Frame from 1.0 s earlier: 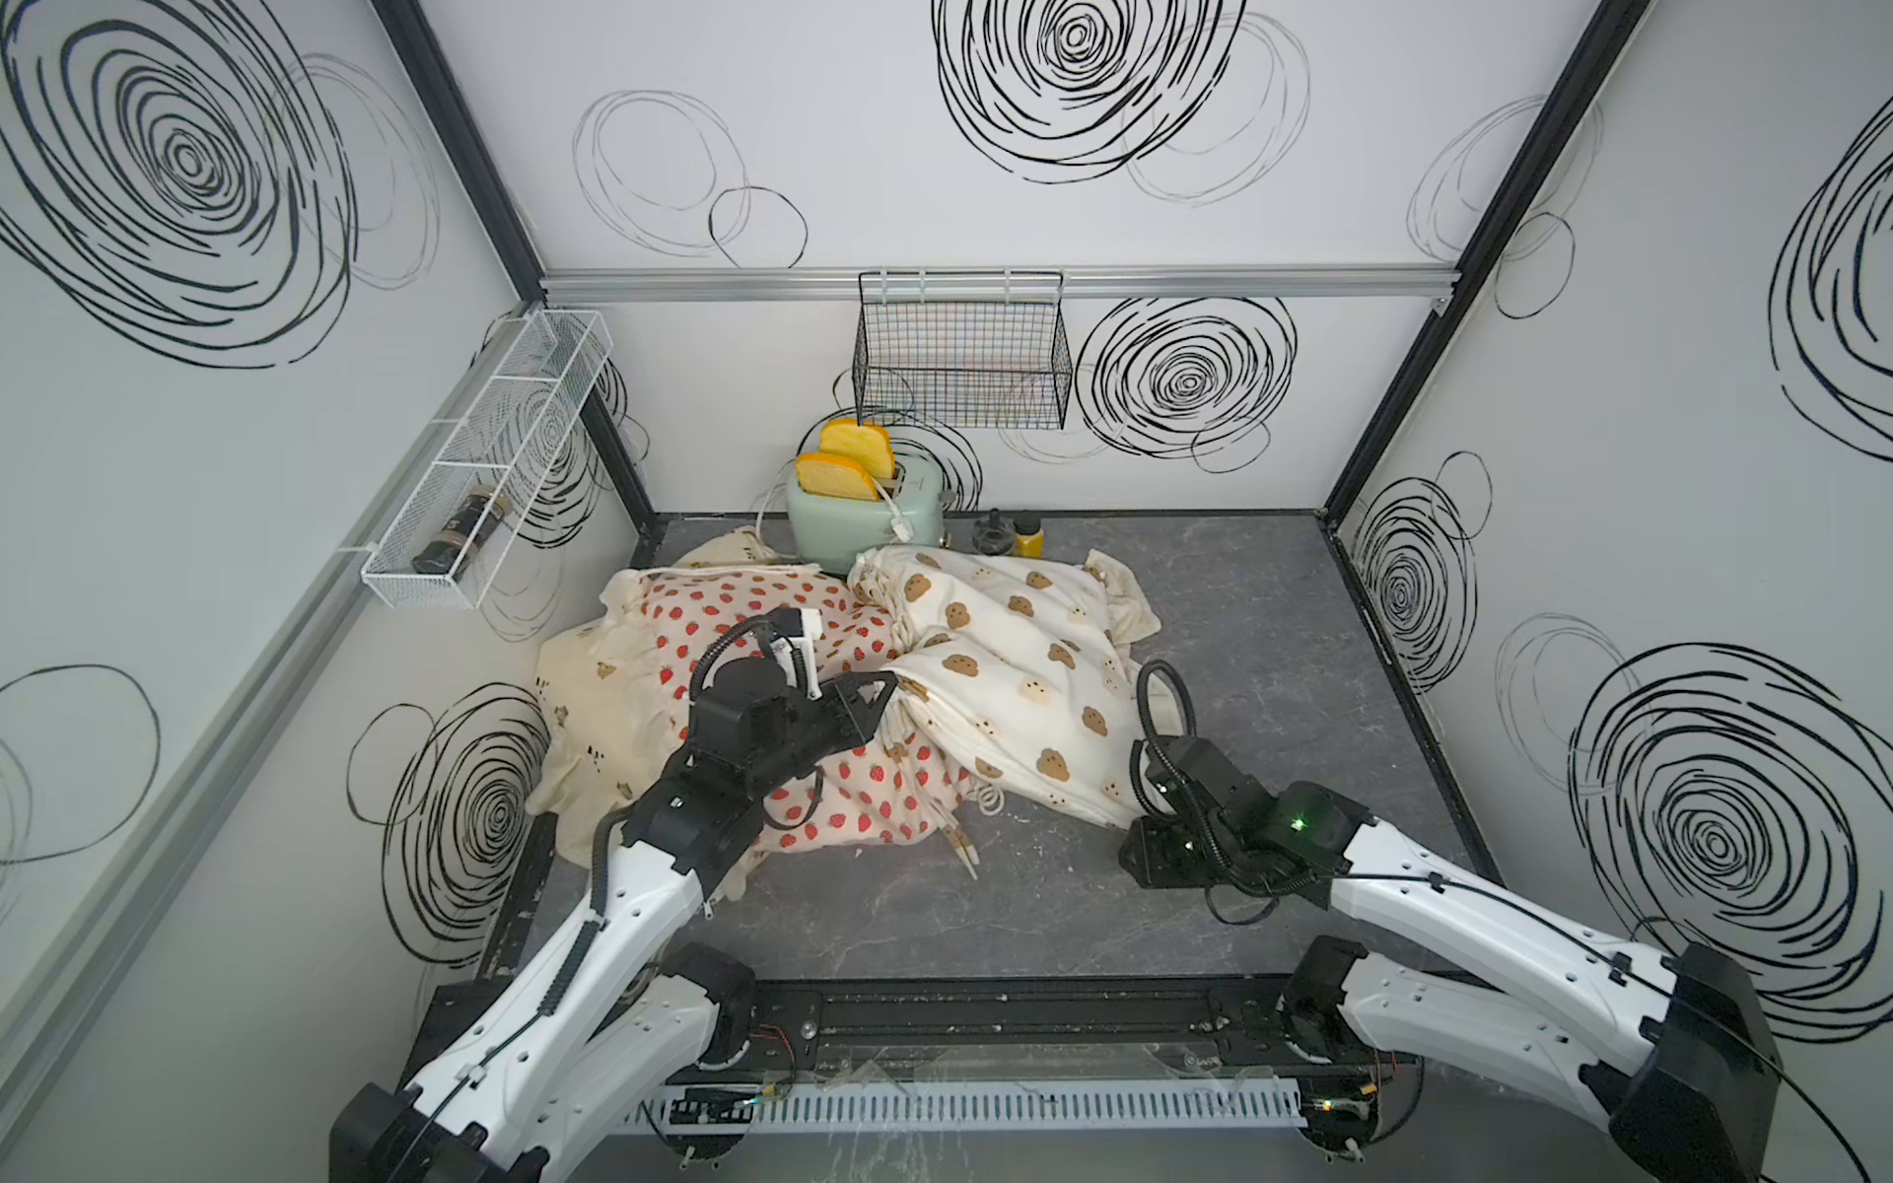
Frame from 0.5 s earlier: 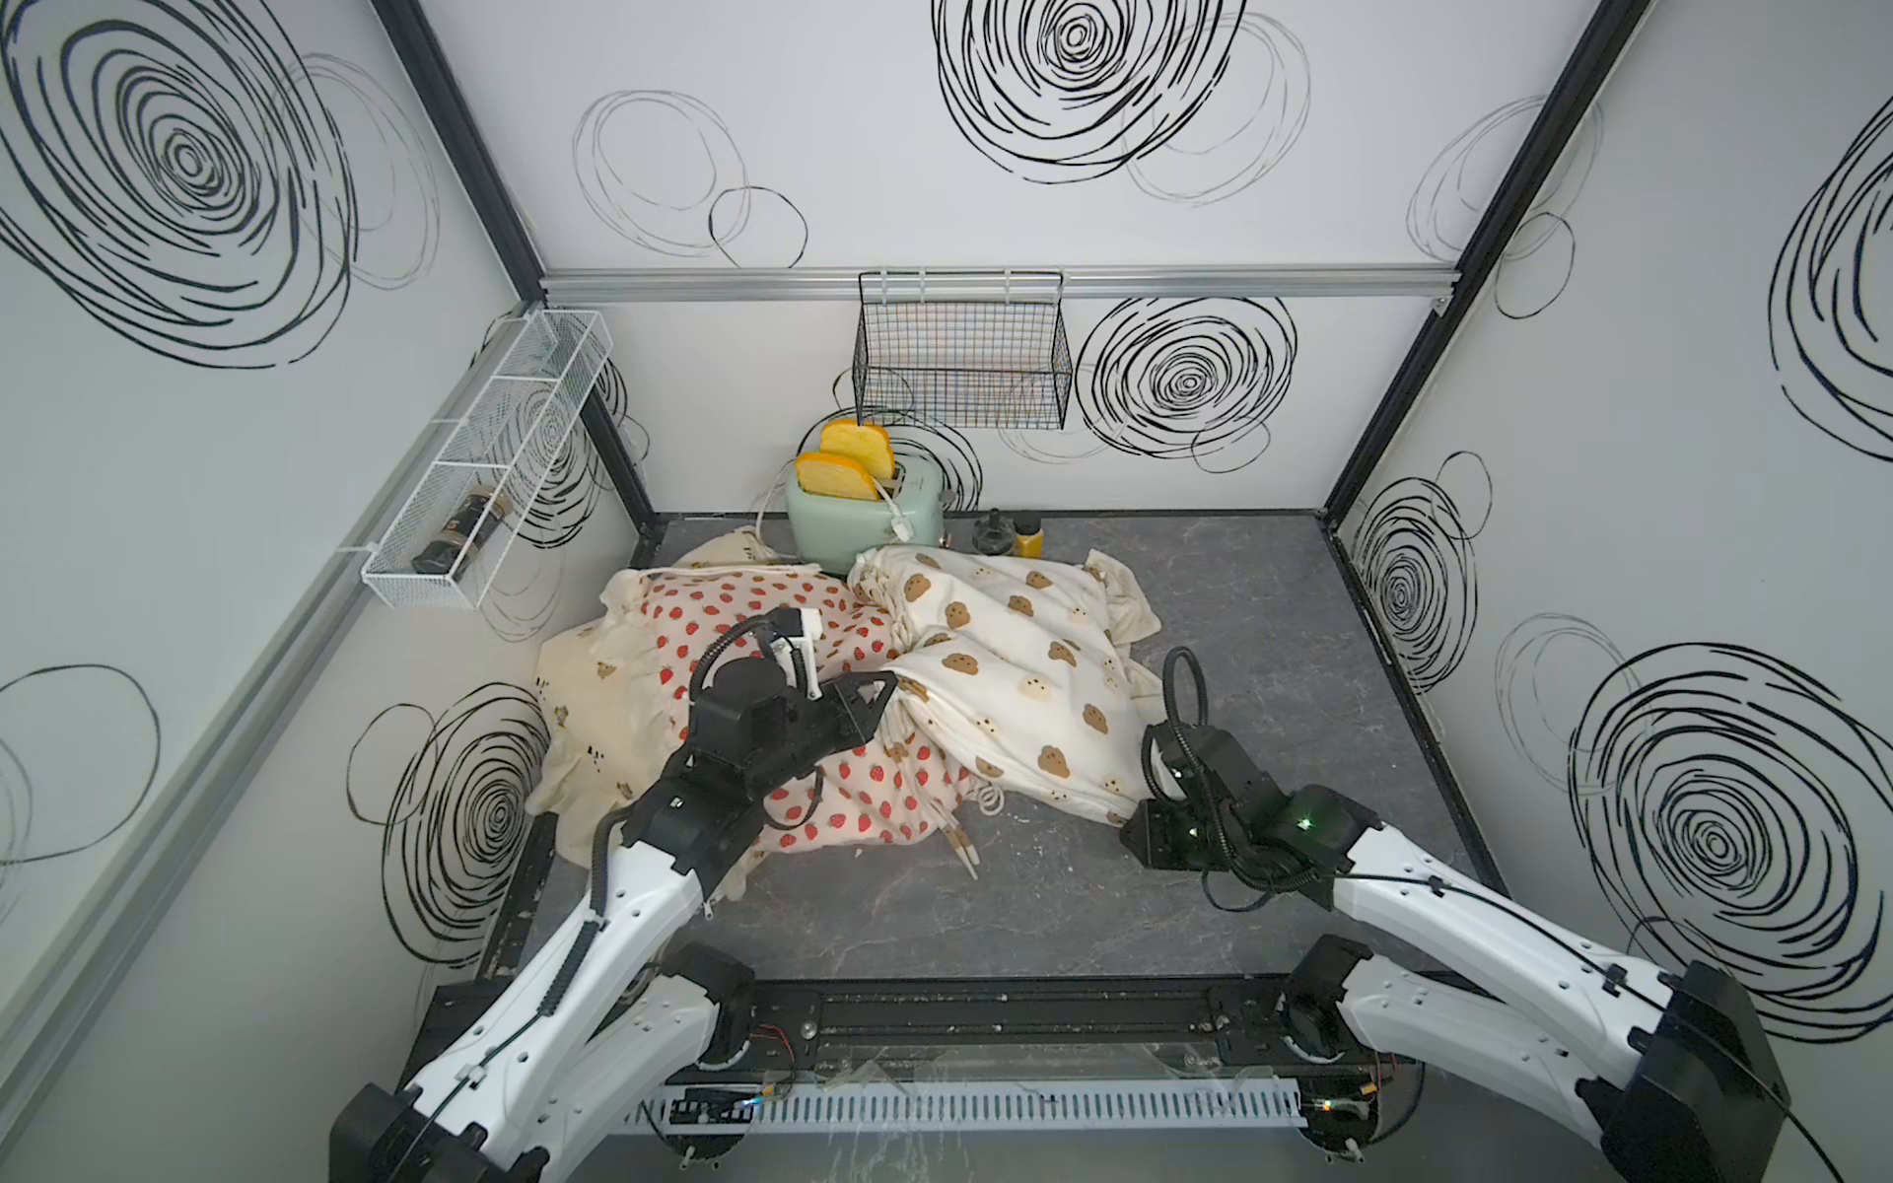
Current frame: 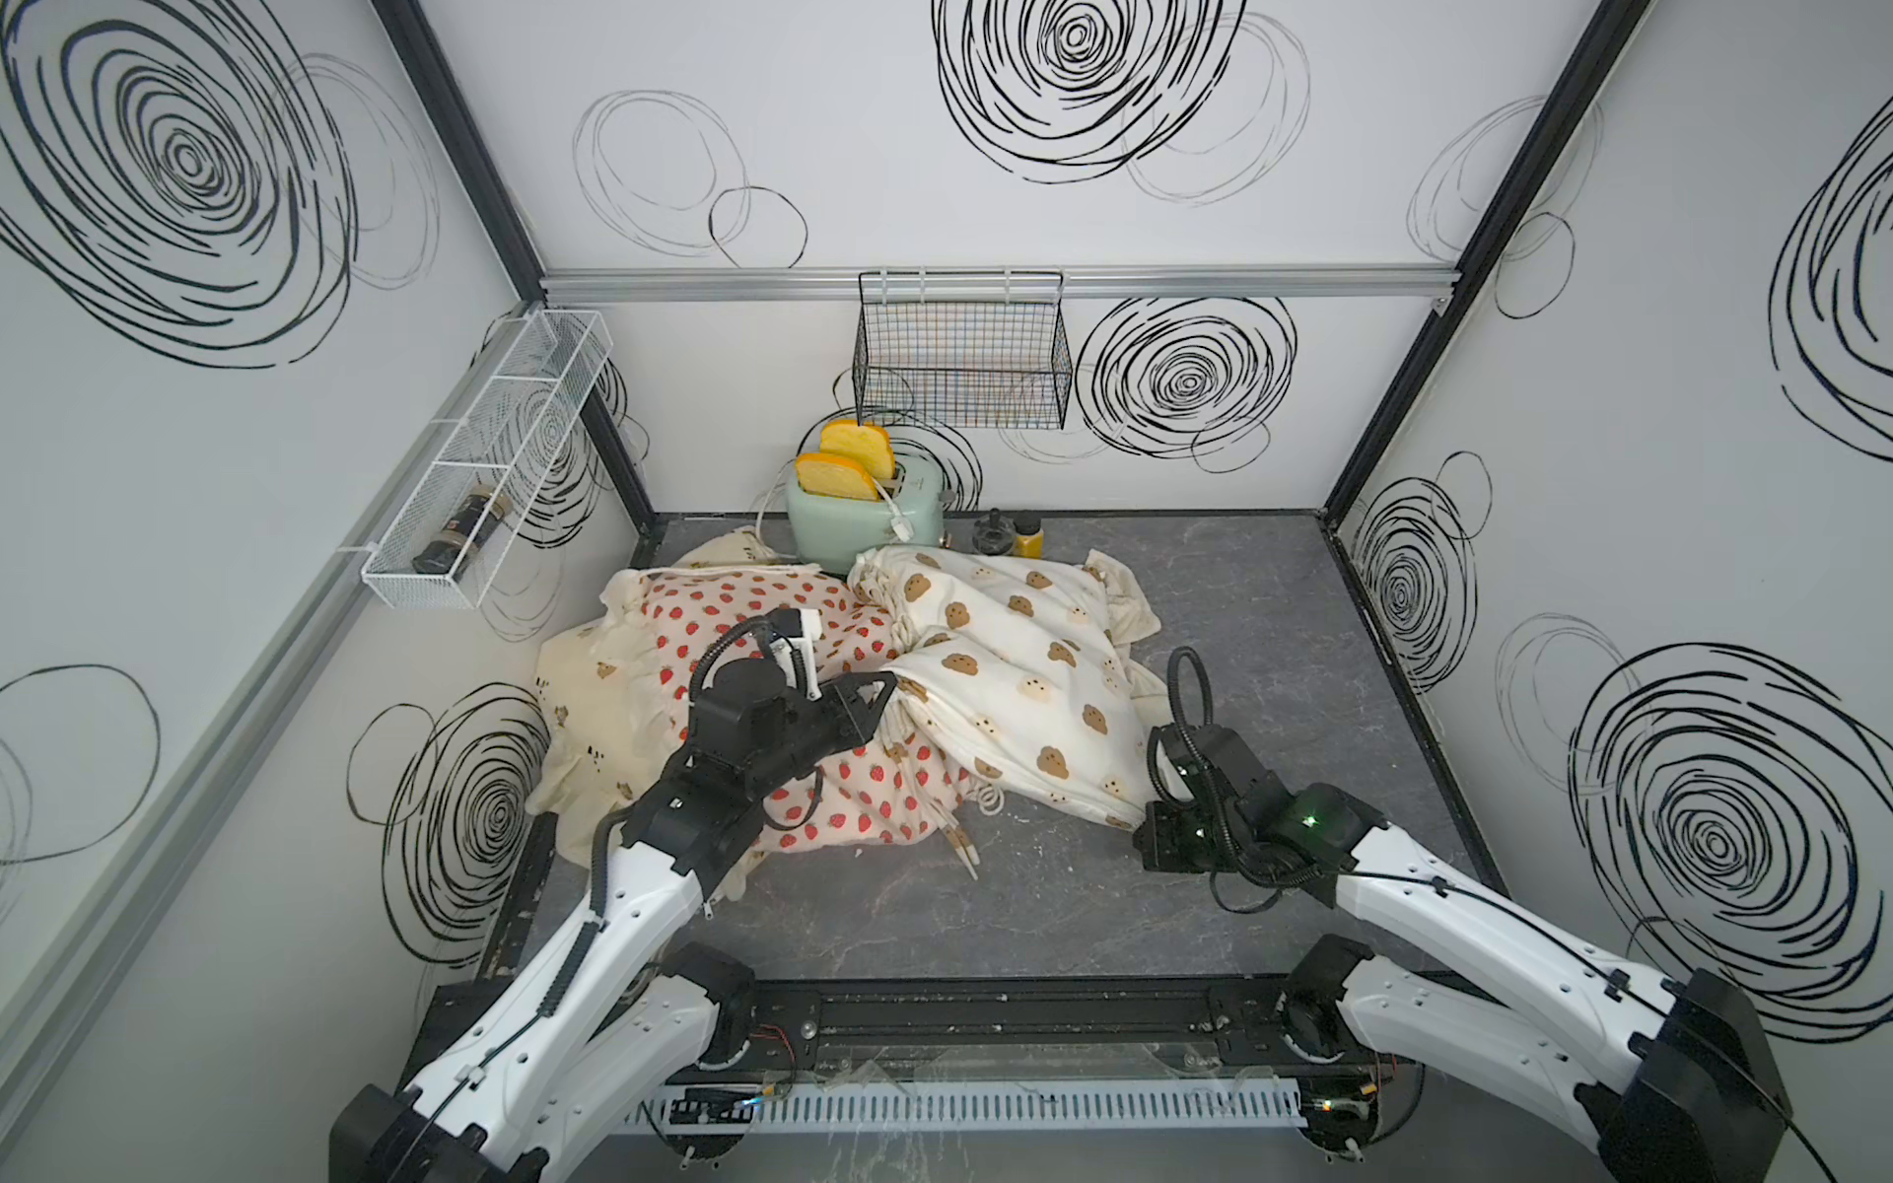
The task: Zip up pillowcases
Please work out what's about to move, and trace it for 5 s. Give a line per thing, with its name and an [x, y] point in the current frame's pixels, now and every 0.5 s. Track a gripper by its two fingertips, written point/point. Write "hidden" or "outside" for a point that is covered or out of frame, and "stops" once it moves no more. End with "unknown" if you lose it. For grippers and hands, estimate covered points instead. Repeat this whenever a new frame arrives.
left gripper: [896, 674]/[896, 683] [888, 672]/[890, 681] [884, 671]/[887, 680] [884, 671]/[887, 680] [884, 671]/[887, 680] [880, 670]/[883, 679] [879, 671]/[881, 680] [884, 662]/[881, 710] [746, 645]/[778, 700] [756, 654]/[781, 710] [784, 662]/[799, 719]
right gripper: [1133, 837]/[1142, 825] [1125, 843]/[1134, 831] [1115, 841]/[1124, 829] [1107, 835]/[1116, 823] [1108, 832]/[1117, 820] [1121, 833]/[1130, 821] [1139, 831]/[1148, 819] [1133, 766]/[1159, 742] [1229, 717]/[1253, 686] [1226, 717]/[1240, 676] [1210, 725]/[1216, 677]

